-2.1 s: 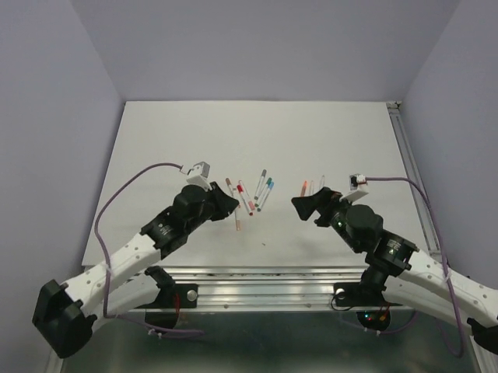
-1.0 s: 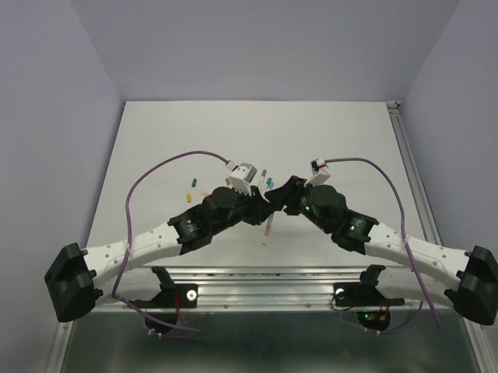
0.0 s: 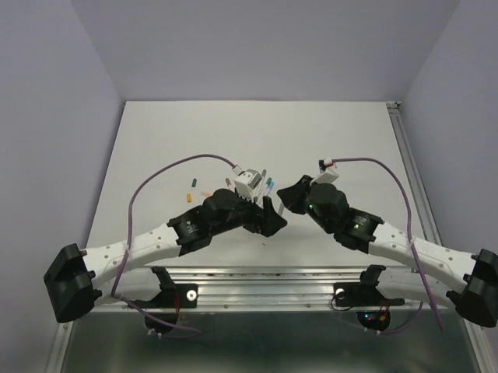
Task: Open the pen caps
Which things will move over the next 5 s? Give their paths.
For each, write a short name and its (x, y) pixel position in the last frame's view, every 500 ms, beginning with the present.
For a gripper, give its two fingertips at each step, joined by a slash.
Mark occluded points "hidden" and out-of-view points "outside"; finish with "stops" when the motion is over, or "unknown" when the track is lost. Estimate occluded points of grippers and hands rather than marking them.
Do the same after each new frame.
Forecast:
white marker with peach tip: (280, 211) (280, 207) (276, 204) (297, 204) (322, 206) (326, 214) (325, 218) (324, 221) (321, 219) (316, 214) (315, 207)
robot's left gripper: (267, 212)/(286, 221) (276, 222)/(283, 227) (278, 222)/(279, 222) (271, 258)/(272, 259) (296, 213)/(298, 213) (279, 207)/(281, 207) (219, 204)/(221, 203) (201, 202)/(204, 201) (196, 206)/(205, 202) (196, 201)/(218, 191) (206, 200)/(228, 191)
robot's right gripper: (279, 190)/(281, 191) (278, 187)/(280, 187) (279, 180)/(281, 180) (314, 142)/(316, 144) (328, 187)/(330, 189) (333, 193)/(336, 194) (330, 197)/(333, 199) (329, 200)/(332, 201) (325, 200)/(327, 201) (316, 196)/(319, 196) (317, 189)/(320, 189)

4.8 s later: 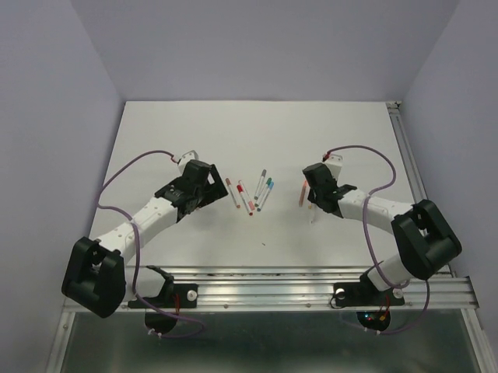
white marker with peach tip: (314, 210) (315, 203) (315, 200) (315, 200) (315, 200) (315, 200) (315, 200) hidden hidden (321, 190) (321, 190)
white marker with brown end: (233, 194) (233, 194) (233, 194) (233, 194) (233, 194) (233, 194) (233, 194) (237, 204) hidden hidden (386, 241)
robot's left gripper: (202, 200)/(224, 190) (211, 204)/(234, 196) (217, 203)/(240, 196) (221, 186)/(240, 179) (218, 183)/(233, 177) (224, 184)/(233, 180) (228, 182)/(229, 181) (226, 189)/(226, 189) (267, 200)/(267, 200) (275, 198)/(275, 198) (266, 198)/(280, 194)
robot's right gripper: (316, 192)/(319, 193) (317, 184)/(320, 185) (310, 175)/(334, 181) (328, 178)/(352, 190) (328, 180)/(352, 192) (329, 183)/(353, 196) (330, 184)/(353, 197) (309, 187)/(330, 194) (283, 206)/(295, 206) (291, 210)/(310, 213) (327, 201)/(351, 214)

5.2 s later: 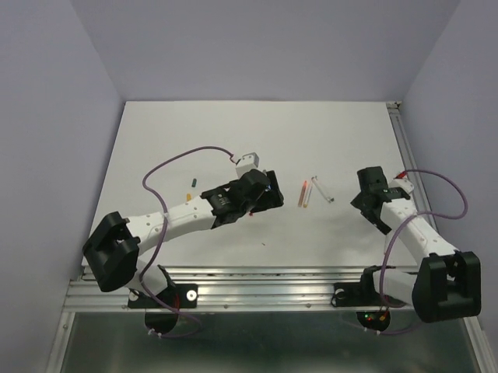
white marker with brown end: (386, 241) (386, 240) (383, 236) (369, 224) (355, 217) (339, 213) (306, 227) (288, 228) (277, 224) (273, 223) (271, 221)
brown pen cap: hidden hidden hidden hidden hidden (339, 197) (301, 212) hidden hidden hidden hidden
robot's left gripper: (258, 202)/(282, 197) (254, 204)/(279, 202) (247, 203)/(272, 202) (233, 206)/(257, 203) (228, 202)/(253, 197) (235, 204)/(259, 202) (253, 201)/(274, 199) (266, 205)/(283, 198) (268, 204)/(282, 198) (268, 202)/(273, 199) (267, 199)/(268, 199)
robot's right gripper: (362, 208)/(383, 226) (383, 219)/(399, 240) (373, 217)/(386, 235) (363, 211)/(370, 219) (356, 207)/(359, 209) (343, 207)/(345, 208) (295, 222)/(297, 221) (282, 216)/(283, 216) (270, 212)/(271, 211) (265, 209)/(266, 209) (262, 208)/(268, 208)

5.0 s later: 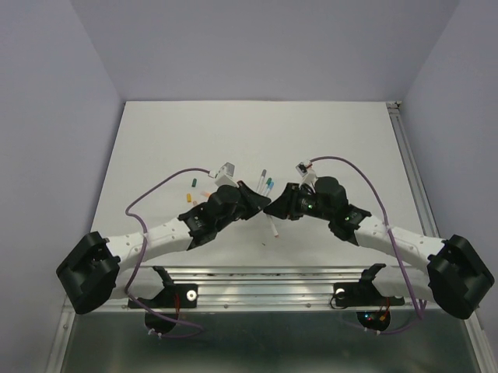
white marker with brown end: (272, 221) (269, 218) (271, 220) (287, 231) (314, 209) (318, 206) (313, 204) stops
brown pen cap: hidden hidden hidden hidden hidden (226, 213) (246, 222) (259, 227) stops
robot's left gripper: (268, 200)/(269, 199) (261, 196)/(262, 196) (249, 181)/(250, 180) (215, 180)/(217, 178) (211, 201)/(214, 199) (210, 202)/(220, 197) (209, 193)/(229, 185) (217, 200)/(238, 192) (227, 196)/(246, 189) (225, 199)/(243, 193) (228, 195)/(241, 191)
robot's right gripper: (263, 208)/(268, 208) (257, 218)/(259, 218) (264, 227)/(265, 227) (279, 231)/(280, 231) (312, 208)/(314, 208) (317, 203)/(319, 204) (311, 201)/(327, 204) (307, 192)/(331, 198) (311, 200)/(335, 205) stops

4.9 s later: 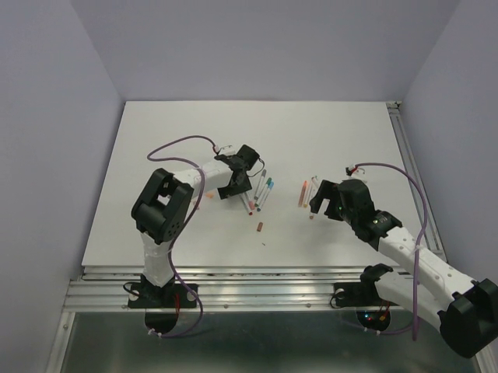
white marker with red end: (245, 200) (241, 203) (240, 205) (244, 213) (253, 216) (259, 216) (260, 222) (266, 227) (283, 224) (316, 204) (322, 204)
robot's left gripper: (227, 196)/(242, 191) (232, 192)/(238, 190) (235, 191)/(237, 190) (235, 201)/(238, 200) (247, 198)/(250, 197) (254, 202)/(256, 200) (253, 199)/(255, 197) (235, 181)/(237, 179) (212, 188)/(214, 186) (207, 206)/(209, 205) (206, 210)/(208, 209)
robot's right gripper: (312, 201)/(335, 207) (311, 201)/(335, 207) (311, 201)/(335, 207) (292, 212)/(309, 214) (256, 234)/(271, 230) (245, 222)/(259, 219) (251, 218)/(253, 218) (240, 260)/(241, 259) (273, 224)/(275, 224) (313, 202)/(315, 203) (320, 202)/(323, 203)

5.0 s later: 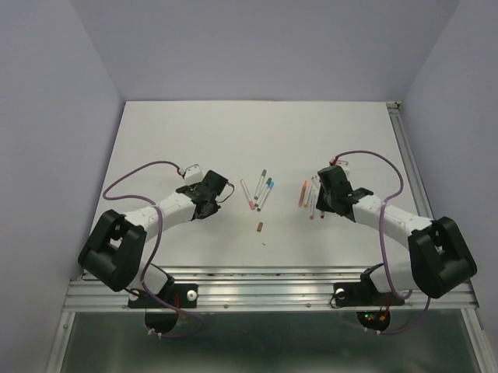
white marker with pink cap: (247, 194) (247, 194) (247, 194) (247, 194) (247, 194) (245, 195) (239, 196) (242, 196) (253, 199) (267, 199) (276, 198)
robot's left gripper: (206, 210)/(208, 209) (203, 209)/(221, 201) (210, 199)/(231, 190) (222, 197)/(244, 189) (235, 195)/(255, 188) (241, 194)/(247, 193) (239, 195)/(239, 195) (243, 188)/(243, 188) (253, 197)/(253, 197) (268, 196)/(268, 196) (276, 195)/(276, 195)
robot's right gripper: (320, 202)/(323, 203) (319, 206)/(322, 206) (317, 207)/(325, 208) (316, 189)/(341, 195) (320, 192)/(344, 199) (320, 192)/(345, 199) (307, 195)/(329, 198) (275, 217)/(289, 213) (252, 225)/(267, 220) (259, 218)/(272, 217) (267, 218)/(274, 219)

